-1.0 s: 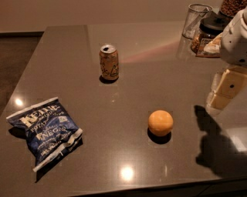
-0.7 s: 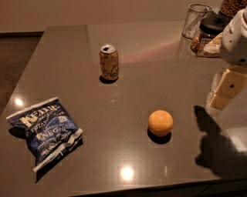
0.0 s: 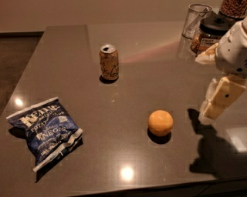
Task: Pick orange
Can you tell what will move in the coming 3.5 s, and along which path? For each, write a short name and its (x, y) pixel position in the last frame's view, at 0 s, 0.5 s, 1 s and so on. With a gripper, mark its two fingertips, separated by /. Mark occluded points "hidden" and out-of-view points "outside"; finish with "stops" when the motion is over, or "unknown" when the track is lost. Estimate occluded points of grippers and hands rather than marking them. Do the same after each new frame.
orange: (161, 123) (161, 123) (161, 123) (161, 123) (160, 124) (160, 123) (163, 117) (167, 94)
robot gripper: (196, 60)/(204, 122) (177, 76)/(186, 138) (166, 86)/(174, 147) (160, 93)/(169, 154) (155, 105)/(162, 150) (152, 112)/(157, 141) (155, 106)/(159, 132) (158, 83)/(163, 109)

